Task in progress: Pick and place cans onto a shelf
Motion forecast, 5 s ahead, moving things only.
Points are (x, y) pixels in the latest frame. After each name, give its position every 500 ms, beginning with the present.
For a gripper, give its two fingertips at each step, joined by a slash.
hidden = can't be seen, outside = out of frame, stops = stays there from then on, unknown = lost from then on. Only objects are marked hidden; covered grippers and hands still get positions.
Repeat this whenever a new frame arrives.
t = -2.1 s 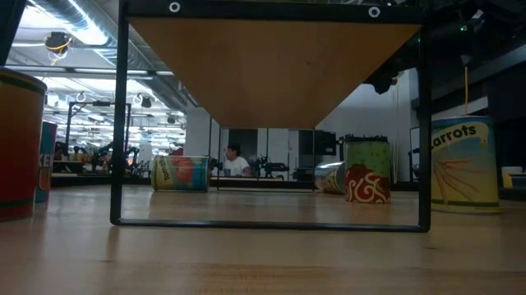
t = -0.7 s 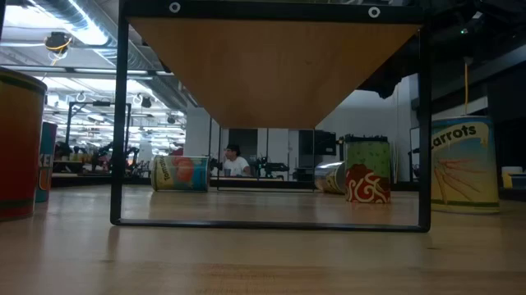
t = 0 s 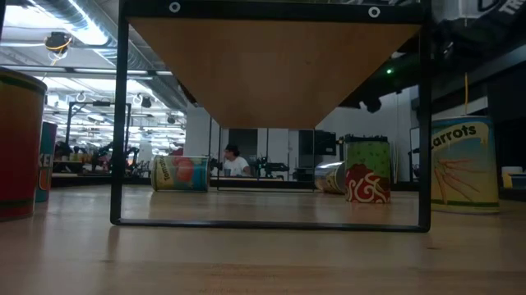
tomato can: (180, 174) (180, 174) (180, 174) (180, 174) (180, 174) (180, 174) (180, 174) (180, 174) (182, 174) (188, 174) (193, 174)
robot's left gripper: (195, 102)/(195, 102) (220, 98)/(220, 98) (233, 93)/(233, 92) (209, 86)/(209, 86) (150, 85)/(156, 83) (133, 112)/(138, 110) (143, 152)/(149, 148) (151, 156)/(157, 151) (155, 164)/(162, 159) (166, 169)/(172, 165) (171, 166)/(173, 165)
robot's right gripper: (317, 104)/(319, 105) (310, 110)/(312, 113) (308, 110)/(310, 112) (310, 105)/(311, 107) (317, 92)/(318, 94) (323, 88)/(325, 90) stops

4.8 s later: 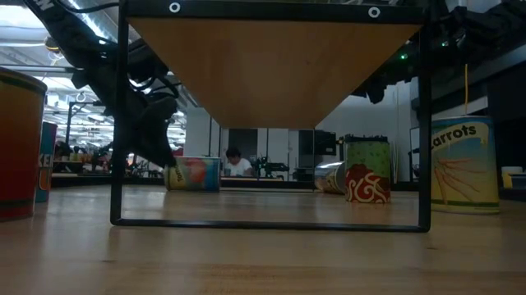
tomato can: (192, 174) (195, 174) (197, 173) (198, 174) (199, 175) (214, 175) (227, 175) (229, 171) (227, 172) (224, 173) (222, 174)
robot's left gripper: (170, 167)/(174, 164) (171, 166)/(172, 166) (172, 163)/(173, 163) (172, 164)/(177, 160) (175, 161)/(181, 157) (191, 165)/(196, 159) (199, 173)/(203, 168) (201, 173)/(201, 173) (200, 173)/(200, 173) (189, 158)/(189, 158) (190, 150)/(193, 146)
robot's right gripper: (324, 89)/(325, 92) (324, 89)/(325, 92) (324, 90)/(325, 92) (324, 90)/(325, 92) (324, 90)/(325, 92) (324, 90)/(325, 92) (324, 90)/(325, 92) (327, 100)/(328, 103) stops

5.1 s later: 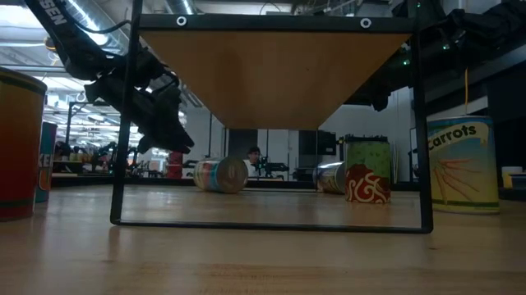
tomato can: (221, 175) (224, 175) (226, 175) (233, 175) (238, 175) (238, 175) (230, 174) (213, 163) (196, 126) (178, 89) (169, 53)
robot's left gripper: (190, 150)/(193, 144) (194, 148)/(197, 141) (202, 167)/(205, 159) (213, 168)/(214, 161) (214, 166)/(214, 164) (214, 164)/(214, 163) (208, 161)/(208, 161) (187, 152)/(187, 152) (160, 120)/(160, 120) (142, 100)/(142, 100) (139, 25)/(139, 25)

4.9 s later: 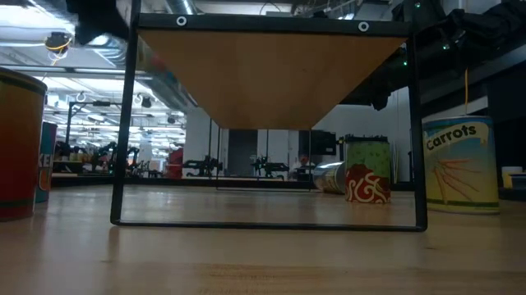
tomato can: (164, 60) (192, 24) (220, 4) (212, 8) (205, 11) hidden hidden hidden hidden hidden hidden
robot's left gripper: (136, 41)/(136, 41) (164, 4)/(164, 4) outside outside outside (198, 13)/(198, 13) (198, 14)/(198, 14) (197, 15)/(198, 12) (198, 15)/(198, 11) (167, 30)/(169, 16) (181, 57)/(183, 43)
robot's right gripper: (328, 102)/(329, 104) (328, 102)/(329, 104) (328, 102)/(329, 104) (328, 102)/(329, 104) (328, 103)/(329, 105) (328, 103)/(330, 106) (328, 103)/(330, 106) (328, 103)/(330, 106) (328, 104)/(330, 106) (324, 87)/(324, 89) (306, 47)/(304, 52)

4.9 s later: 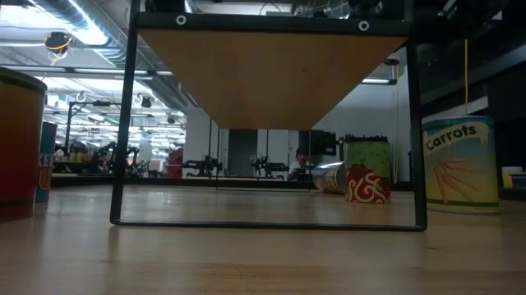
robot's left gripper: (178, 57)/(180, 44) (195, 57)/(198, 44) (207, 51)/(209, 44) (210, 47)/(210, 46) (203, 28)/(203, 28) outside (195, 8)/(195, 8) (189, 43)/(189, 43) (193, 45)/(193, 45) stops
robot's right gripper: (311, 43)/(309, 47) (280, 68)/(278, 72) (272, 76)/(270, 79) (273, 77)/(271, 81) (285, 76)/(283, 78) (310, 62)/(308, 66) (317, 57)/(315, 60) (295, 49)/(294, 52) (264, 53)/(264, 55) (254, 65)/(254, 67) (255, 67)/(255, 70)

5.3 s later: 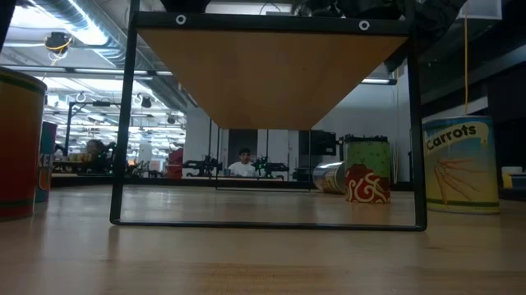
robot's left gripper: (198, 45)/(194, 45) (206, 44)/(202, 44) (214, 42)/(210, 42) (224, 33)/(220, 34) (241, 20)/(238, 20) outside outside outside (184, 23)/(184, 20) stops
robot's right gripper: (257, 67)/(256, 70) (264, 62)/(264, 65) (267, 57)/(267, 60) (274, 53)/(273, 56) (278, 50)/(277, 53) (311, 40)/(310, 42) (324, 34)/(324, 36) (328, 44)/(328, 48) (353, 89)/(354, 93) (358, 131)/(360, 134) (359, 136)/(360, 139)

